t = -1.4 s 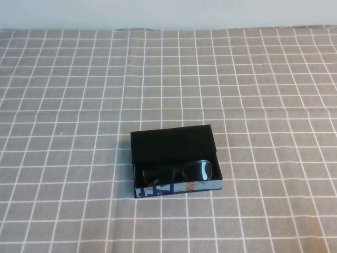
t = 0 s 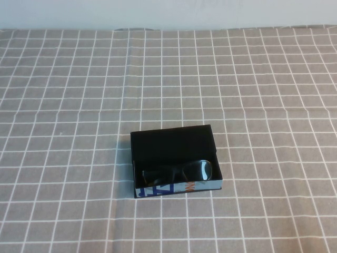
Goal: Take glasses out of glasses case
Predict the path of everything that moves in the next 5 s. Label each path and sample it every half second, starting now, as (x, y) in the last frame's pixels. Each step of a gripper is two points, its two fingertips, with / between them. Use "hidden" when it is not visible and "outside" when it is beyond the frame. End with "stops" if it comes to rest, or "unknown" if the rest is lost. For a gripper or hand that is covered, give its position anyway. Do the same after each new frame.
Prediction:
black glasses: (177, 173) (178, 174) (178, 174) (178, 175) (178, 177) (178, 178) (183, 174) (193, 161) (203, 149) (244, 156) (260, 172)
black robot gripper: outside outside outside (237, 170)/(222, 155) (223, 177)/(210, 163) (209, 183)/(199, 171) (201, 183)/(193, 172) (203, 173)/(195, 163) (204, 163)/(198, 154) (236, 161)/(224, 151) (253, 170)/(237, 155)

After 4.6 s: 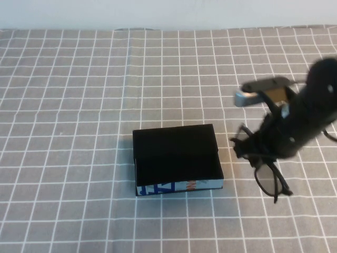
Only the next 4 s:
black glasses: (262, 163) (259, 174) (256, 178) stops
black robot gripper: (252, 163)/(236, 152) (253, 172)/(237, 155) (254, 171)/(241, 151) (299, 173)/(284, 156) outside outside outside outside outside

